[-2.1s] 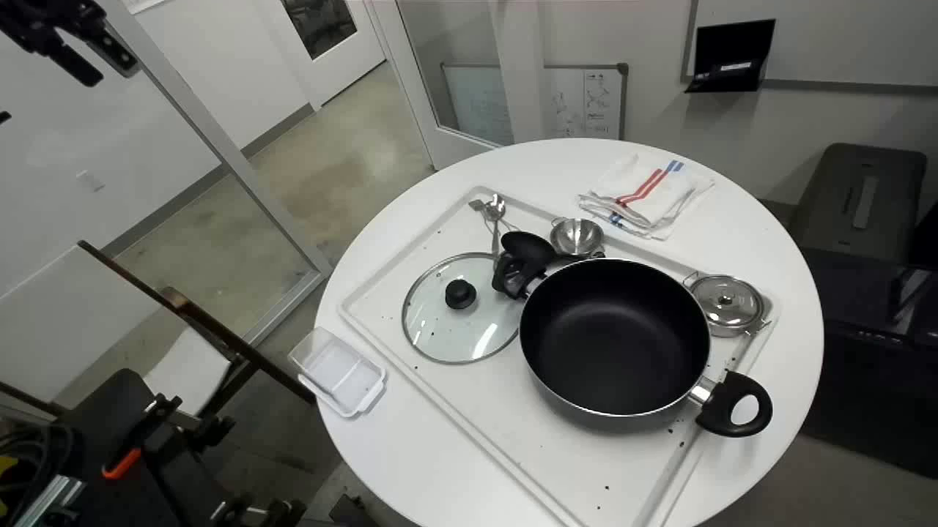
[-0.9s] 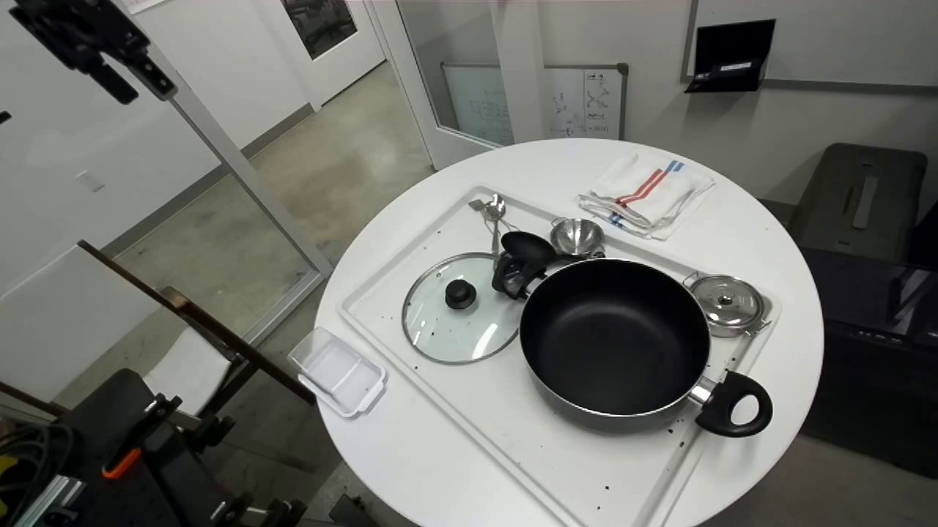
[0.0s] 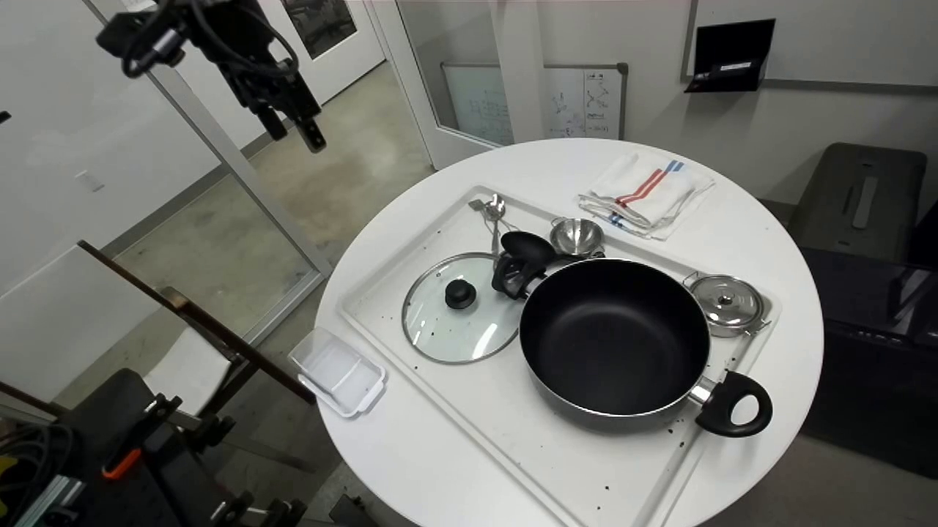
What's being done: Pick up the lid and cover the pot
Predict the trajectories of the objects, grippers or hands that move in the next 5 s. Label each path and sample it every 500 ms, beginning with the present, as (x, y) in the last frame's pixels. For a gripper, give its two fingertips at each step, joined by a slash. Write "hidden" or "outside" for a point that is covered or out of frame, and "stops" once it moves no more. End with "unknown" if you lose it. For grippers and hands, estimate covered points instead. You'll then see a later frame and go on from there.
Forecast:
glass lid with black knob: (463, 307) (463, 307) (463, 307) (463, 307) (463, 307) (463, 307) (463, 307) (463, 305) (460, 299) (444, 291) (417, 272)
gripper: (320, 148)/(284, 138) (383, 181)/(350, 163) (418, 213)/(389, 193) (448, 253)/(421, 231) (470, 280)/(442, 258) (470, 288)/(443, 267) (468, 303)/(442, 282) (465, 306)/(446, 292) (465, 296)/(450, 285) (448, 289)/(433, 279) (416, 269)/(399, 260)

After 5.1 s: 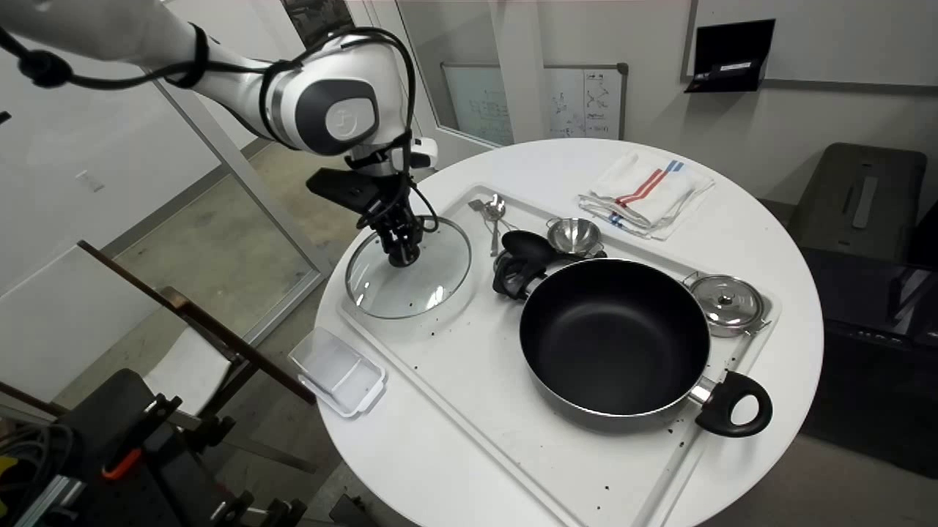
glass lid with black knob: (409, 266) (403, 234) (412, 216) (437, 220) (470, 233) (502, 247) (531, 269) (559, 290) (582, 302) (599, 310) (610, 321)
gripper: (409, 262)/(392, 253) (399, 227)/(382, 218) (404, 213)/(390, 198) (427, 211)/(420, 191) (458, 225)/(457, 202) (486, 245)/(491, 220) (514, 267)/(524, 241) (538, 284)/(550, 258) (559, 296)/(574, 270) (575, 301)/(593, 277) (584, 312)/(603, 288)

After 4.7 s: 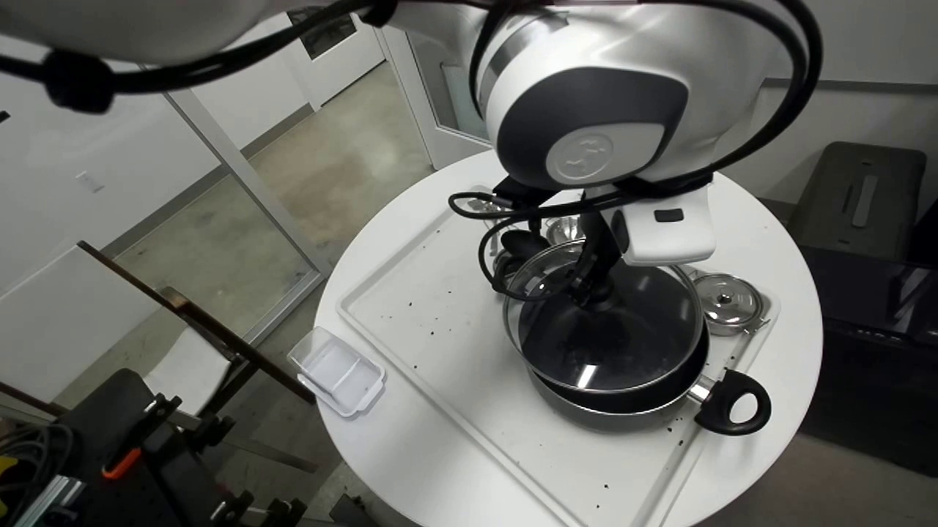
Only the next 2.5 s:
glass lid with black knob: (604, 313) (615, 328) (621, 333) (623, 331) (620, 327) (613, 323)
gripper: (579, 305)/(598, 281) (590, 318)/(610, 295) (598, 326)/(619, 302) (600, 321)/(620, 298) (599, 319)/(619, 296) (592, 314)/(611, 291)

